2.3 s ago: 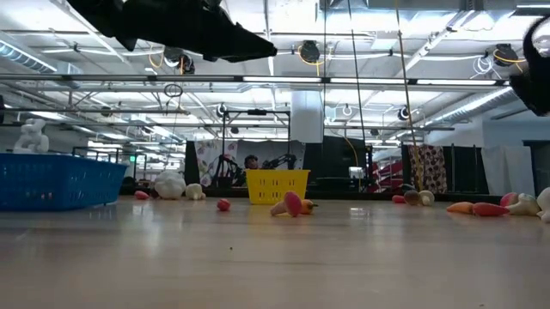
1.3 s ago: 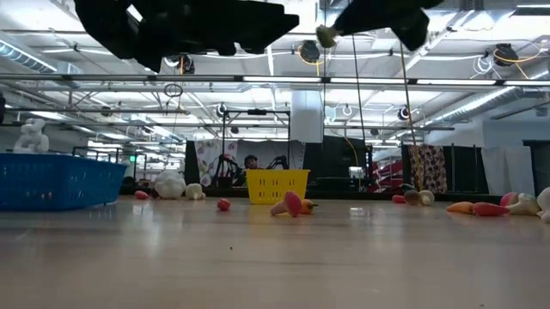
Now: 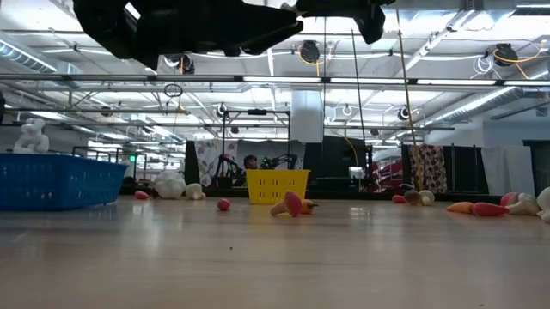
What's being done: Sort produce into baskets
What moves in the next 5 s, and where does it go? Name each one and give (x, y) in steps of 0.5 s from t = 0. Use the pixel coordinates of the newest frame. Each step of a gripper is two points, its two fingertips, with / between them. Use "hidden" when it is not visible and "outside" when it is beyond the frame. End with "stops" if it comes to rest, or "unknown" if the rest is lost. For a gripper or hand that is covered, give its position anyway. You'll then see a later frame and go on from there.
small cream mushroom: (290, 11) (290, 18) (290, 20) (296, 28) (158, 99) (100, 134) (86, 139) hidden hidden hidden hidden
robot's left gripper: (303, 25)/(295, 18) (303, 23)/(295, 15) (302, 22)/(297, 18) (300, 31)/(296, 27) (177, 111)/(170, 107) (95, 137)/(91, 134) (80, 141)/(75, 140) (82, 141)/(74, 139) (148, 119)/(145, 114) (228, 63)/(228, 58) (232, 63)/(230, 58)
robot's right gripper: (302, 13)/(302, 13) (302, 19)/(302, 19) (301, 21)/(301, 21) (301, 17)/(304, 30) (316, 72)/(318, 79) (316, 83)/(316, 86) (322, 89)/(322, 92) (322, 89)/(322, 92) (331, 82)/(336, 81) (389, 130)/(400, 128) (401, 165)/(417, 163)

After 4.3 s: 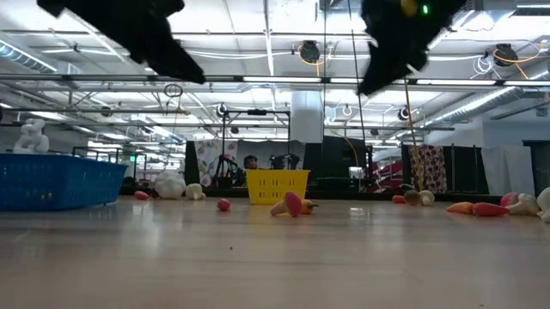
small cream mushroom: (426, 198) (426, 198) (426, 198) (426, 198) (425, 198) (425, 197) (428, 197) (427, 196) (424, 196) (420, 195) (405, 182)
brown-capped mushroom: (412, 197) (412, 197) (412, 197) (412, 197) (411, 197) (403, 198) (394, 198) stops
robot's left gripper: (208, 82)/(204, 76) (233, 59)/(232, 53) (229, 75)/(227, 70) (229, 77)/(225, 70) (228, 77)/(225, 70) (228, 78)/(225, 71) (228, 78)/(225, 71) (227, 82)/(223, 76) (227, 83)/(223, 76) (227, 83)/(223, 76) (225, 78)/(220, 71)
robot's right gripper: (360, 99)/(369, 100) (395, 155)/(410, 153) (415, 175)/(427, 173) (426, 194)/(435, 190) (432, 203)/(436, 201) (435, 190)/(436, 189) (424, 181)/(427, 179) (420, 183)/(431, 179) (427, 200)/(438, 196) (428, 199)/(434, 196) (400, 180)/(401, 180)

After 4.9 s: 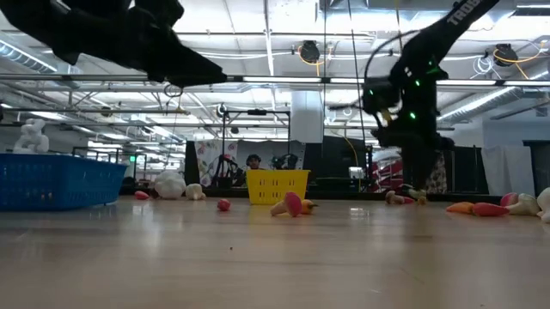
small cream mushroom: (418, 194) (353, 133) (288, 72) (247, 36) (244, 36) (246, 38) (247, 42) (220, 72) (186, 107) hidden hidden
robot's left gripper: (227, 79)/(220, 72) (221, 65)/(216, 56) (223, 29)/(214, 25) (245, 27)/(237, 24) (256, 38)/(250, 39) (256, 38)/(250, 39) (255, 39)/(251, 40) (253, 48)/(251, 49) (188, 106)/(180, 108) (76, 134)/(70, 133) (66, 148)/(59, 148)
robot's right gripper: (416, 188)/(417, 188) (305, 113)/(305, 114) (267, 39)/(267, 40) (251, 41)/(251, 43) (250, 36)/(250, 38) (250, 37)/(250, 43) (250, 39)/(250, 45) (254, 51)/(255, 66) (273, 79)/(273, 101) (274, 79)/(271, 97) (280, 89)/(277, 106)

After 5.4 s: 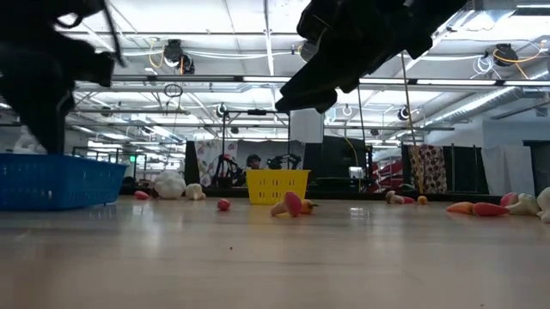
small white mushroom: (195, 192) (195, 192) (195, 192) (193, 192) (191, 192) (187, 192) (187, 192) (187, 192) (190, 182) (175, 117) (126, 124)
robot's left gripper: (61, 154)/(55, 152) (157, 113)/(157, 113) (195, 157)/(199, 158) (197, 184)/(200, 185) (197, 185)/(199, 186) (194, 194)/(194, 197) (188, 195)/(188, 198) (188, 196)/(188, 197) (191, 188)/(191, 189) (182, 119)/(182, 115) (119, 108)/(118, 102)
robot's right gripper: (283, 93)/(277, 107) (283, 100)/(278, 111) (285, 103)/(280, 114) (296, 115)/(289, 125) (296, 116)/(289, 126) (296, 116)/(289, 126) (296, 116)/(289, 126) (296, 116)/(289, 126) (296, 116)/(289, 126) (297, 117)/(290, 127) (289, 106)/(283, 117)

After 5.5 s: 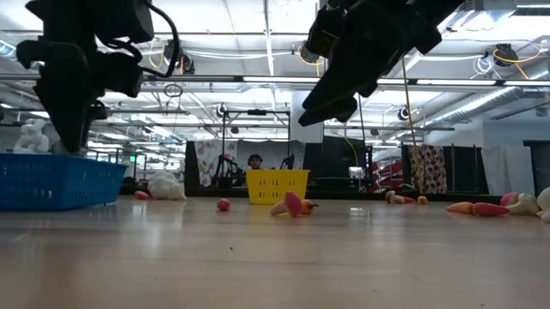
thick-stemmed cream mushroom: (524, 205) (524, 205) (524, 205) (524, 205) (524, 205) (524, 205) (522, 204) (519, 204) (498, 190) (448, 155) (399, 120)
robot's left gripper: (77, 155)/(72, 151) (81, 157)/(73, 151) (149, 136)/(139, 130) (245, 93)/(235, 88) (301, 77)/(292, 72) (314, 74)/(304, 68) (313, 76)/(304, 69) (312, 80)/(302, 73) (311, 84)/(301, 77) (312, 83)/(302, 77) (331, 65)/(322, 63)
robot's right gripper: (304, 107)/(300, 122) (311, 117)/(309, 132) (359, 132)/(358, 147) (485, 143)/(490, 147) outside (546, 173)/outside (523, 206)/(533, 199) (525, 216)/(533, 210) (512, 188)/(515, 186) (452, 176)/(455, 177) (364, 107)/(364, 117)

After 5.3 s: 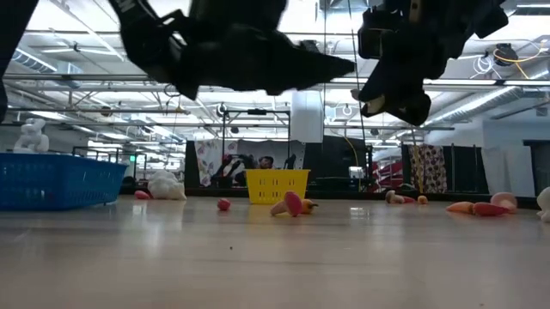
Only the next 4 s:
thick-stemmed cream mushroom: (369, 100) (374, 97) (376, 96) (375, 100) (374, 103) (306, 113) (193, 129) (80, 144) hidden
robot's left gripper: (357, 67)/(350, 66) (366, 90)/(361, 91) (366, 89)/(359, 91) (365, 90)/(361, 91) (364, 91)/(363, 91) (328, 102)/(326, 102) (134, 135)/(131, 134) (80, 135)/(78, 134) (68, 146)/(63, 145)
robot's right gripper: (363, 103)/(364, 113) (371, 97)/(370, 109) (367, 100)/(367, 111) (367, 100)/(366, 111) (367, 97)/(367, 113) (383, 113)/(380, 139) (369, 113)/(366, 135) (356, 106)/(351, 127) (349, 117)/(348, 132)

